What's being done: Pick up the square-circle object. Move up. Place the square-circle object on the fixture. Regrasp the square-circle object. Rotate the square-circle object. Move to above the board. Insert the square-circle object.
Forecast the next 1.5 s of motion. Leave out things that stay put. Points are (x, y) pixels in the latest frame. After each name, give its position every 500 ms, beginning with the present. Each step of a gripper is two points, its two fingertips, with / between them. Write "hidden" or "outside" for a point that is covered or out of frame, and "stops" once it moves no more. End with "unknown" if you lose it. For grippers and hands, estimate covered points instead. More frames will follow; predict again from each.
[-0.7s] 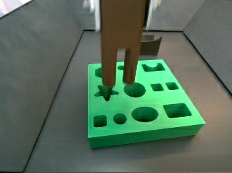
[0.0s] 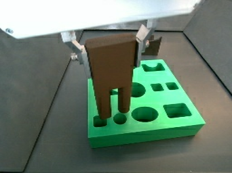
brown square-circle two-pronged peg: (112, 73) (107, 84) stops
gripper: (125, 67)/(102, 72) (122, 81)/(97, 85) (121, 80)/(97, 84) (120, 79)/(97, 82)

